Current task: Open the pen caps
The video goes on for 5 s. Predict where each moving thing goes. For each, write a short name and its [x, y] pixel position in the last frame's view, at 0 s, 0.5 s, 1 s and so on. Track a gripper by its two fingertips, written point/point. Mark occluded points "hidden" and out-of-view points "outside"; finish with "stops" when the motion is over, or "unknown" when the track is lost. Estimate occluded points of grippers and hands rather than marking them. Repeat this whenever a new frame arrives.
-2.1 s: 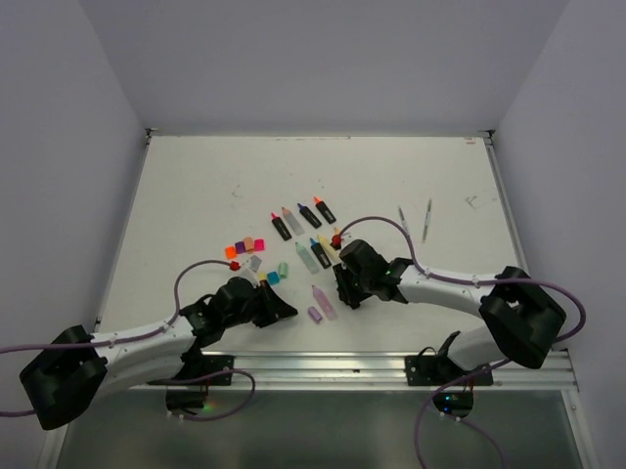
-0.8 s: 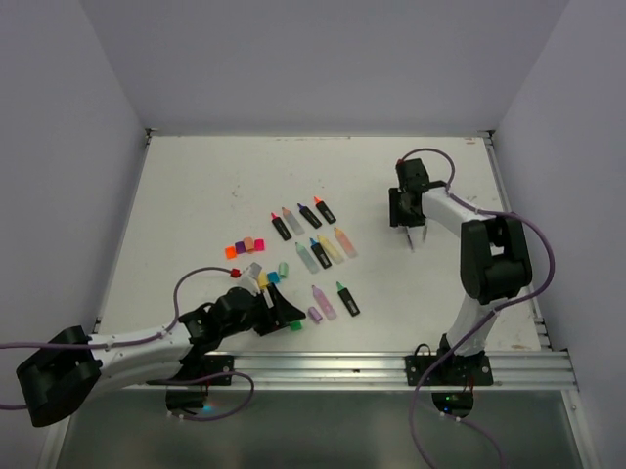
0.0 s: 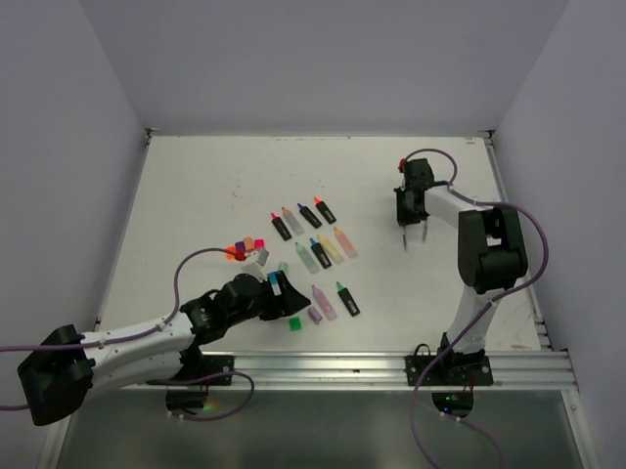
thin blue pen: [403, 229] [389, 231] [363, 220] [349, 218] [344, 217] [344, 217] [345, 217] [345, 217] [347, 215] [347, 215] [356, 198]
clear cap of blue pen: [405, 246] [390, 252] [364, 245] [350, 244] [344, 244] [343, 243] hidden hidden hidden hidden hidden
robot's left gripper: [289, 304]/[309, 300] [300, 260]/[323, 261] [329, 245]/[342, 249] [342, 250]/[352, 256] [344, 250]/[353, 255] [349, 246]/[353, 248] [350, 248]/[350, 248] [350, 247]/[351, 247] [347, 247]/[353, 249] [350, 248]/[350, 248] [343, 241]/[344, 241]
robot's right gripper: [402, 224]/[402, 224] [390, 229]/[390, 229] [361, 218]/[361, 218] [347, 214]/[347, 214] [344, 213]/[345, 213] [342, 215]/[342, 215] [340, 216]/[344, 217] [332, 224]/[335, 224] [335, 222]/[335, 222] [335, 221]/[336, 221] [335, 210]/[336, 211]

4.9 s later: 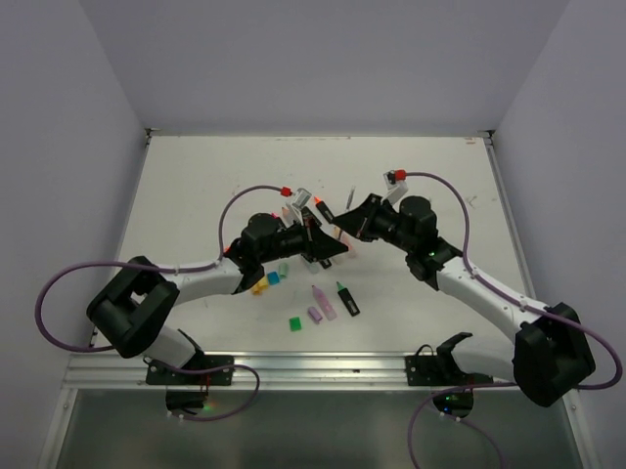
thin blue pen: [346, 214] [385, 151] [369, 180] [363, 231] [375, 258] [353, 215] [333, 191] [328, 185] [338, 194] stops
robot's left gripper: [346, 247]/[346, 247] [337, 266]/[337, 266] [294, 218]/[294, 218] [254, 203]/[254, 203] [236, 208]/[236, 208] [235, 217]/[235, 217] [237, 219]/[237, 219] [225, 218]/[225, 218] [215, 257]/[215, 257] [214, 264]/[217, 262] [211, 266]/[220, 258]
robot's right gripper: [336, 218]/[337, 218] [374, 151]/[375, 151] [360, 185]/[361, 185] [359, 232]/[360, 232] [373, 259]/[374, 259] [349, 204]/[350, 203] [323, 179]/[325, 179] [329, 185]/[330, 185] [340, 196]/[341, 195] [338, 198]/[340, 197] [332, 201]/[339, 198]

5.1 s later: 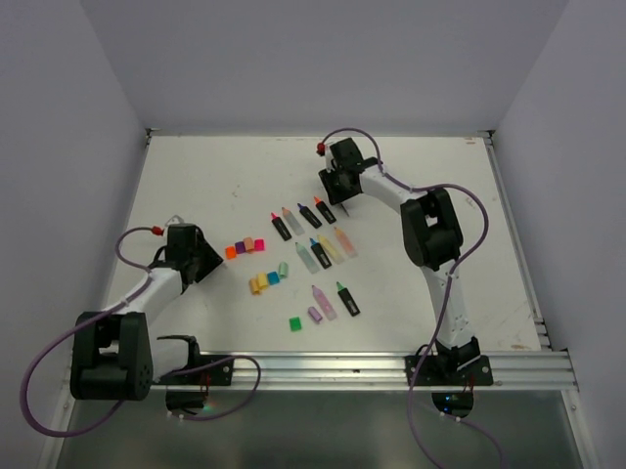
thin green pen: hidden hidden [426, 221] [425, 219] [422, 219] [411, 225] [379, 206] [359, 203] [354, 202] stops
clear cap of green pen: hidden hidden [424, 237] [422, 235] [419, 236] [409, 244] [376, 231] [356, 228] [352, 225] hidden hidden
robot's left gripper: [209, 267]/[220, 258] [202, 242]/[216, 231] [240, 235]/[255, 227] [248, 231]/[263, 224] [266, 235]/[282, 231] [300, 227]/[313, 227] [340, 242]/[350, 244] [355, 235]/[365, 238] [360, 232]/[365, 233] [360, 233]/[361, 233] [357, 236]/[357, 236]
robot's right gripper: [332, 202]/[340, 198] [376, 176]/[391, 175] [418, 206]/[430, 208] [422, 221]/[428, 222] [421, 220]/[422, 220] [411, 228]/[412, 229] [378, 209]/[379, 210] [358, 206]/[359, 207] [352, 207]/[353, 207] [349, 208]/[355, 210] [345, 213]/[345, 213]

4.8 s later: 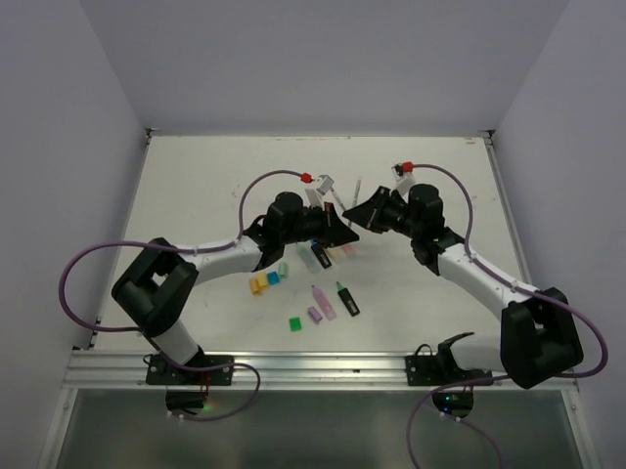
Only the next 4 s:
thin green pen: [353, 205] [348, 203] [374, 170] [365, 177] [355, 178] [349, 186] stops
robot's left gripper: [358, 237]/[358, 237] [348, 242]/[349, 242] [319, 246]/[319, 246] [234, 241]/[234, 240] [222, 272]/[223, 272] [216, 278]/[223, 272] [212, 281]/[223, 271] [205, 264]/[227, 244] [237, 251]/[257, 238]
robot's right gripper: [345, 214]/[345, 214] [340, 213]/[341, 213] [377, 158]/[378, 159] [360, 185]/[361, 185] [354, 182]/[355, 182] [349, 191]/[350, 190] [346, 192]/[350, 191] [346, 201]/[372, 195] [373, 217]/[407, 215]

